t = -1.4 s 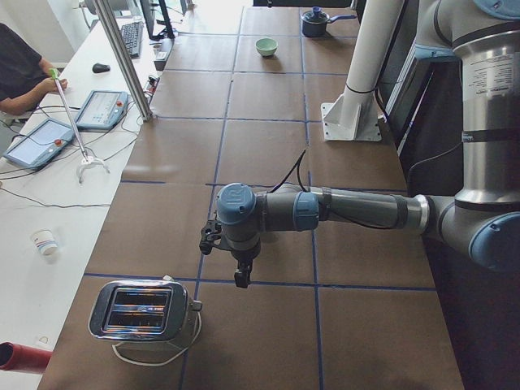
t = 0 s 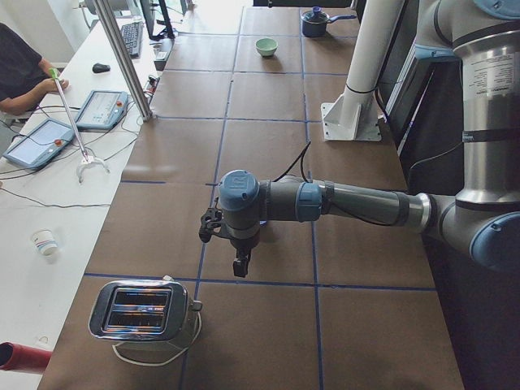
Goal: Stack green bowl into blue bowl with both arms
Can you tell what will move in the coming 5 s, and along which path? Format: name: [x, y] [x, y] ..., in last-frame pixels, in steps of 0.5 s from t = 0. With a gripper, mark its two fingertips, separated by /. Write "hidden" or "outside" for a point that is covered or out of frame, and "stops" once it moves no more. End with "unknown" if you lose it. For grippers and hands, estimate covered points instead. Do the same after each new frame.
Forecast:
blue bowl: [255, 214] [255, 214] [255, 214] [255, 214] [255, 214] hidden hidden hidden [262, 113] stops
robot's left gripper: [245, 272]/[252, 244] [244, 271]/[252, 243] [242, 268]/[250, 240] [244, 243]/[248, 219] [250, 235]/[252, 213] [253, 232]/[254, 215] [243, 190]/[243, 189] [254, 139]/[254, 138] [264, 124]/[264, 123] stops

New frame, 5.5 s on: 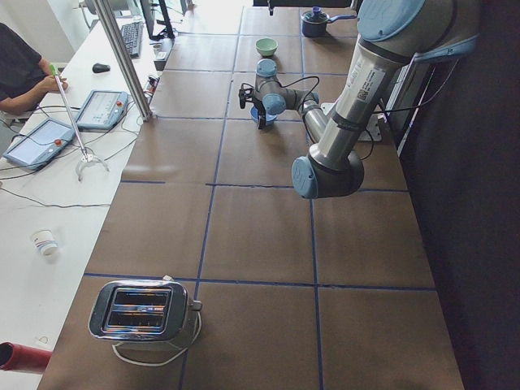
green bowl: [266, 47] [266, 47] [266, 48] [266, 48] [264, 49] hidden hidden hidden hidden hidden [264, 110]
robot's left gripper: [261, 128]/[261, 115] [262, 134]/[262, 118] [265, 136]/[266, 119] [265, 135]/[266, 119] [266, 135]/[266, 118] [265, 134]/[265, 117] [258, 136]/[257, 119] stops
robot's right gripper: [271, 19]/[270, 14] [270, 31]/[270, 25] [266, 42]/[266, 36] [262, 50]/[263, 45] [263, 50]/[263, 49] [261, 50]/[261, 50] [259, 71]/[259, 71] [264, 95]/[264, 95] [266, 101]/[266, 101] [268, 102]/[268, 102] [267, 103]/[271, 100]

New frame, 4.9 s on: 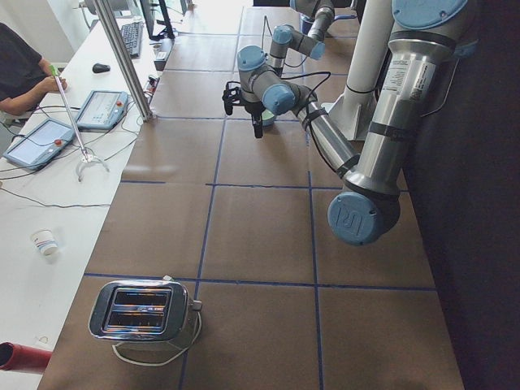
robot's left gripper: [259, 137]/[257, 118] [259, 145]/[259, 126] [253, 179]/[259, 159] [238, 232]/[250, 208] [242, 267]/[251, 238] [246, 273]/[253, 244] stops
robot's right gripper: [268, 104]/[270, 102] [264, 80]/[271, 75] [261, 38]/[265, 33] [267, 12]/[266, 6] [276, 5]/outside [279, 7]/[277, 1] stops

